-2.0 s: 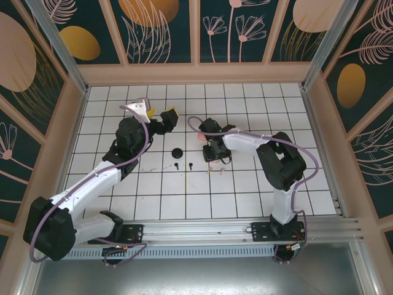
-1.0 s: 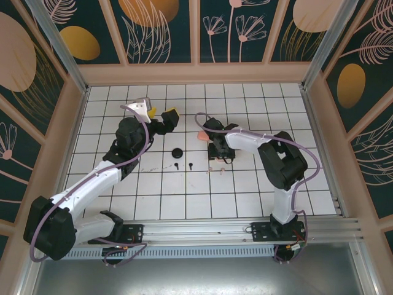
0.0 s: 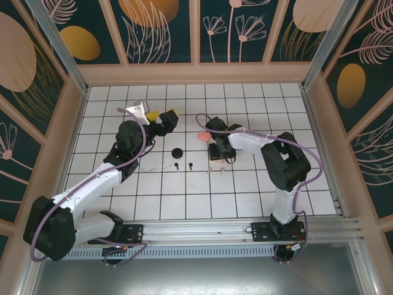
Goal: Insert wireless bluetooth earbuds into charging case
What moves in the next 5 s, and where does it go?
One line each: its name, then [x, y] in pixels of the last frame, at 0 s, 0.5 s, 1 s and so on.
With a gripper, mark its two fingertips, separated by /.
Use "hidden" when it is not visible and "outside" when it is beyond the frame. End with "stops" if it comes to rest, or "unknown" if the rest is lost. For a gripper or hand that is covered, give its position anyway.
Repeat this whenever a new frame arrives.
round pink charging case: [220, 159] [216, 128] [202, 114] [199, 114] [198, 114] [198, 114] [198, 115] [201, 117] [204, 121] [210, 132] [210, 132]
robot's left gripper: [158, 111]/[174, 109] [175, 128]/[188, 131] [190, 128]/[198, 132] [192, 117]/[197, 119] [195, 115]/[199, 116] [196, 114]/[198, 115] [197, 114]/[198, 114] [197, 114]/[198, 115] [204, 119]/[206, 119] [209, 130]/[209, 131] [210, 131]/[210, 132]
robot's right gripper: [213, 156]/[223, 154] [212, 124]/[221, 128] [199, 106]/[205, 113] [197, 105]/[202, 113] [195, 106]/[200, 113] [195, 107]/[201, 114] [196, 106]/[201, 113] [198, 100]/[207, 113] [228, 115]/[239, 120] [218, 135]/[229, 132] [214, 134]/[224, 131]

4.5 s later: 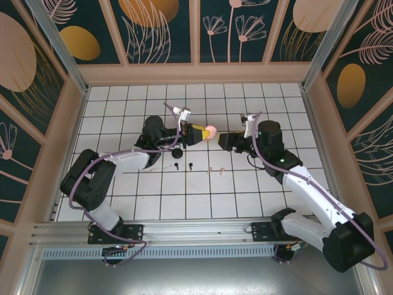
round pink charging case: [210, 132] [210, 132] [211, 132] [211, 130] [211, 128] [212, 128] [212, 128] [213, 127] [217, 124] [216, 128] [208, 131]
robot's left gripper: [209, 130]/[209, 131] [210, 131]/[210, 132] [209, 131]/[209, 132] [209, 130]/[210, 131] [209, 127]/[210, 128] [210, 127]/[210, 129] [211, 128]/[211, 129] [211, 127]/[212, 129] [203, 119]/[208, 125] [202, 123]/[206, 132] [204, 130]/[205, 138]
robot's right gripper: [218, 135]/[229, 132] [214, 134]/[224, 131] [216, 129]/[227, 127] [222, 130]/[231, 127] [219, 129]/[225, 127] [218, 128]/[222, 126] [216, 128]/[220, 127] [217, 127]/[217, 127] [223, 122]/[223, 122] [221, 126]/[222, 126] [213, 130]/[213, 130]

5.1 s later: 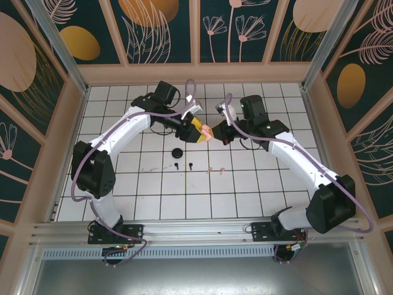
round pink charging case: [206, 131] [204, 131] [203, 131] [203, 131] [190, 114] [175, 106] [171, 109] stops
robot's left gripper: [204, 130]/[205, 138] [204, 133]/[205, 139] [203, 135]/[203, 138] [204, 136]/[204, 138] [193, 114]/[194, 117] [176, 108]/[179, 111] [174, 112]/[176, 114] stops
robot's right gripper: [210, 129]/[210, 129] [207, 130]/[207, 130] [207, 128]/[207, 128] [207, 128]/[213, 123] [218, 134]/[229, 132] [206, 164]/[215, 166] [203, 163]/[210, 165] [206, 166]/[212, 168] [206, 166]/[209, 167] [203, 166]/[209, 167] [203, 167]/[208, 168]

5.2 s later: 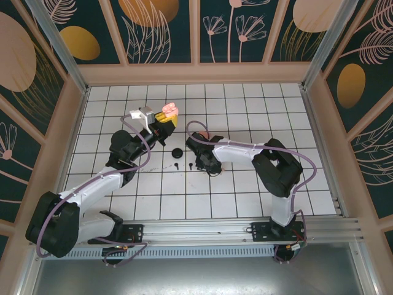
round pink charging case: [170, 111] [170, 111] [173, 114] [175, 118] [179, 121] [190, 120] [193, 122] [194, 122] stops
robot's left gripper: [173, 113]/[175, 115] [173, 113]/[175, 115] [173, 113]/[175, 115] [174, 115]/[177, 118] [181, 125]/[183, 128] [192, 121]/[194, 125] [195, 124]/[196, 128] [196, 125]/[198, 129] stops
robot's right gripper: [202, 167]/[208, 168] [203, 168]/[208, 169] [204, 165]/[207, 166] [208, 128]/[211, 129] [205, 97]/[209, 96] [195, 108]/[198, 106] [192, 117]/[195, 115] [192, 117]/[195, 115] [193, 117]/[195, 116] [194, 119]/[196, 117] [192, 122]/[194, 120]

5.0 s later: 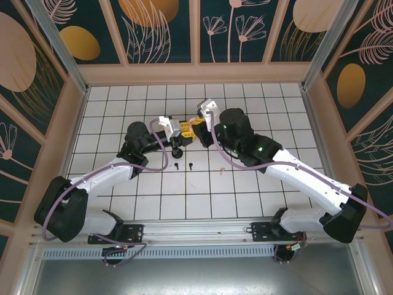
round pink charging case: [195, 124] [194, 124] [192, 121] [188, 120] stops
pink earbud: hidden [193, 125] [191, 124] [187, 123] stops
robot's left gripper: [197, 127]/[198, 131] [196, 126]/[198, 130] [194, 124]/[196, 127] [189, 120]/[191, 124] stops
robot's right gripper: [192, 122]/[194, 120] [184, 129]/[194, 119] [219, 104]/[236, 102] [227, 148]/[240, 152] [223, 166]/[232, 169] [219, 165]/[227, 168] [219, 166]/[225, 169] [219, 167]/[224, 169] [219, 167]/[222, 168] [217, 149]/[220, 150] [213, 107]/[217, 107]

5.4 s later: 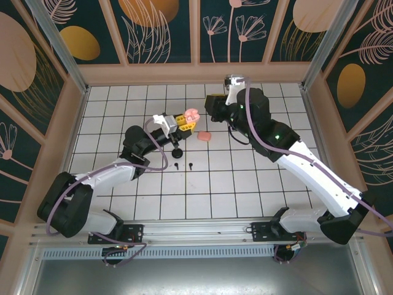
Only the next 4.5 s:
round pink charging case: [191, 116] [192, 115] [193, 115] [194, 116] [194, 116] [195, 116] [198, 122] [201, 126] [204, 127] [205, 121]
pink earbud: [189, 118] [190, 118] [192, 117] [192, 118] [192, 119] hidden hidden [199, 128] [201, 130] hidden
robot's left gripper: [193, 118]/[195, 122] [195, 116]/[197, 120] [196, 117]/[198, 121] [196, 118]/[198, 121] [196, 119]/[198, 122] [196, 119]/[198, 122] [198, 121]/[199, 124] [202, 128]/[204, 131] [205, 132]/[206, 135] [205, 121]/[207, 123]
robot's right gripper: [206, 95]/[210, 95] [196, 104]/[200, 103] [194, 107]/[198, 106] [195, 107]/[198, 106] [193, 112]/[197, 111] [191, 112]/[205, 109] [205, 87]/[216, 88] [199, 100]/[200, 100] [202, 120]/[202, 120] [226, 124]/[230, 126]

